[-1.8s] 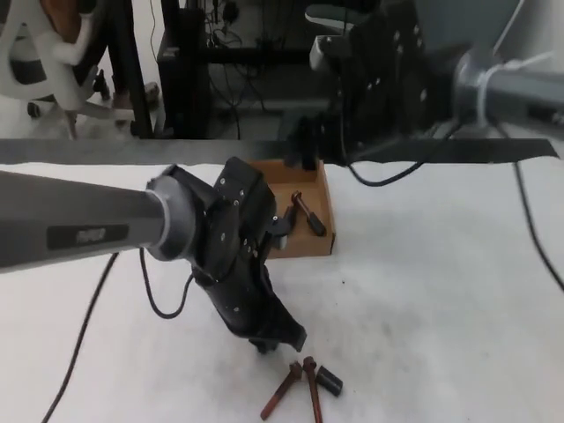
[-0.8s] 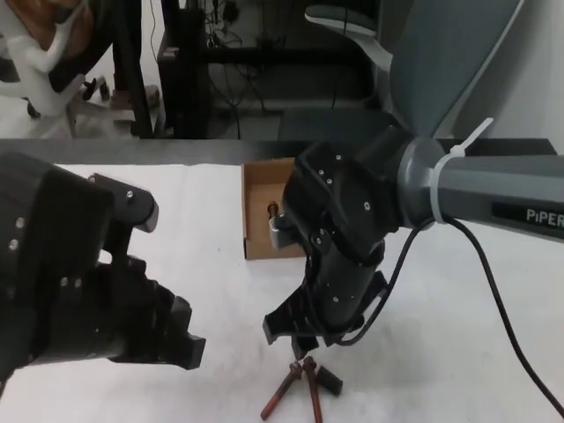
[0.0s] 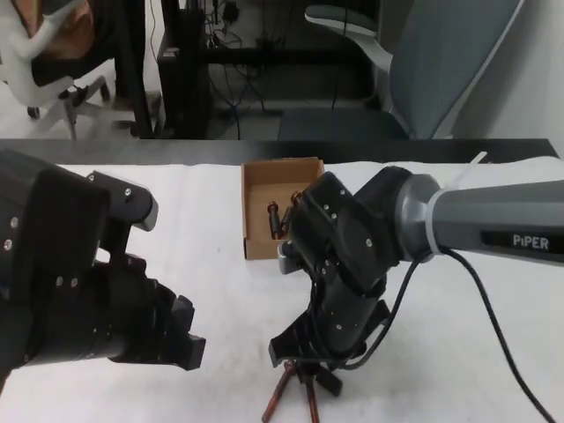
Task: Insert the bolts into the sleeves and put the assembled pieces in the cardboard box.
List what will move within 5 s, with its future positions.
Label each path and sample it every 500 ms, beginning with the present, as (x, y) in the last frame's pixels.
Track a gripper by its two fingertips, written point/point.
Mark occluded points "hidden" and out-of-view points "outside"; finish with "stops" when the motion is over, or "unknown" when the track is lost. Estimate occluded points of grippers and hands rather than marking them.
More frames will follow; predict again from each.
rusty bolt: (311, 392) (309, 389) (276, 296) (249, 220) (249, 215) (254, 208) (258, 205) (258, 207) (254, 211) (243, 216) (235, 210)
black sleeve: (182, 310) (182, 310) (226, 311) (261, 306) (258, 282) (257, 271) (255, 268) (254, 267) (255, 268) (247, 251) (235, 201)
black sleeve: (329, 381) (349, 380) (351, 370) (353, 362) stops
left gripper: (170, 300)/(189, 309) (170, 300)/(189, 309) (216, 301)/(233, 314) (251, 297)/(268, 312) (247, 272)/(265, 287) (246, 261)/(264, 276) (244, 257)/(262, 272) (244, 256)/(261, 272) (244, 257)/(262, 273) (237, 240)/(255, 254) (228, 190)/(244, 203)
right gripper: (301, 380)/(318, 374) (300, 387)/(313, 381) (266, 287)/(279, 278) (239, 206)/(251, 194) (236, 197)/(250, 185) (243, 187)/(257, 176) (248, 183)/(263, 172) (247, 185)/(262, 174) (243, 190)/(258, 179) (243, 217)/(257, 204) (277, 310)/(293, 294)

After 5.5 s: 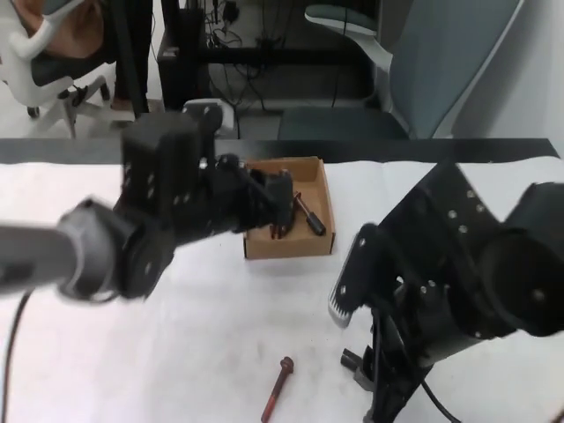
rusty bolt: (282, 204) (285, 192) (294, 220) (295, 222) (296, 224) hidden hidden hidden hidden hidden hidden
rusty bolt: (278, 389) (278, 389) (278, 389) (278, 389) (278, 389) (280, 383) (284, 376) (290, 351) (310, 265) (340, 225) (330, 197)
black sleeve: (283, 194) (285, 177) (293, 227) (293, 229) (294, 230) hidden hidden hidden hidden hidden hidden
black sleeve: (353, 362) (353, 362) (352, 365) (372, 316) (391, 268) (394, 260) (393, 261) (400, 259) (424, 258) (381, 329) (326, 279)
left gripper: (279, 182)/(288, 197) (281, 166)/(293, 174) (277, 152)/(299, 173) (278, 230)/(298, 246) (278, 308)/(298, 319) (280, 334)/(297, 343) (282, 348)/(296, 354) (287, 337)/(299, 342) (309, 241)/(321, 249) (335, 197)/(349, 210) (322, 169)/(338, 179)
right gripper: (359, 380)/(376, 358) (357, 382)/(371, 355) (346, 376)/(358, 357) (365, 327)/(378, 310) (384, 279)/(399, 264) (387, 270)/(402, 256) (386, 272)/(401, 258) (393, 270)/(408, 256) (415, 273)/(431, 257) (373, 345)/(389, 326) (320, 293)/(336, 277)

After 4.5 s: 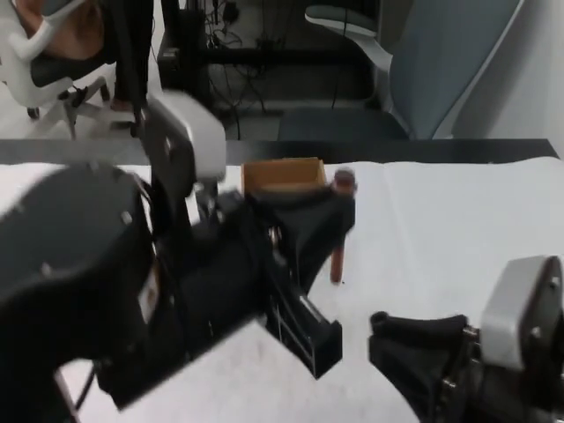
rusty bolt: (340, 225) (330, 197) (334, 199) (331, 207) (323, 206) (325, 224) (325, 249) (348, 284) (351, 211) (323, 206) (295, 200)
black sleeve: (381, 329) (326, 279) (326, 271) (326, 277) (326, 279) (328, 278) (327, 278) (347, 274) (350, 203) (319, 203) (288, 204)
left gripper: (335, 197)/(349, 210) (322, 169)/(338, 179) (325, 171)/(342, 181) (323, 178)/(340, 189) (316, 178)/(333, 190) (316, 196)/(337, 208) (313, 225)/(343, 239) (297, 186)/(345, 211) (58, 162)/(72, 173) (64, 216)/(76, 226) (69, 270)/(80, 280)
right gripper: (373, 345)/(389, 326) (320, 293)/(336, 277) (321, 285)/(337, 267) (320, 290)/(336, 273) (320, 292)/(336, 276) (322, 290)/(338, 273) (321, 291)/(338, 272) (337, 283)/(355, 264) (340, 210)/(357, 193) (312, 191)/(328, 186) (284, 172)/(299, 179)

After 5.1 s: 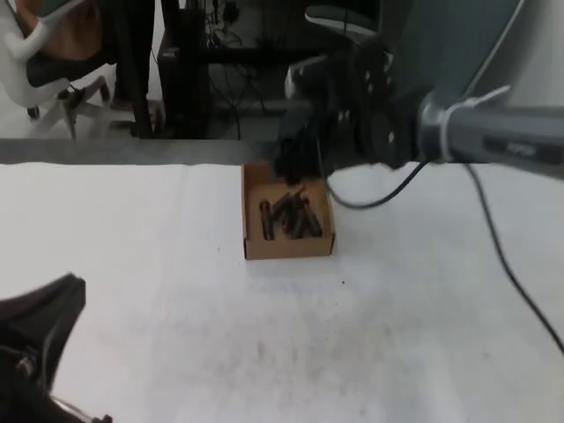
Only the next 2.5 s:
assembled bolt and sleeve: (266, 220) (257, 222) stops
left gripper: (70, 280)/(81, 291) (60, 261)/(72, 270) (51, 302)/(62, 311) (63, 340)/(73, 348) (76, 358)/(86, 367) (79, 355)/(89, 365)
right gripper: (279, 168)/(293, 178) outside (517, 182)/(556, 166) (498, 304)/(530, 295) (485, 381)/(502, 374) (485, 366)/(492, 357)

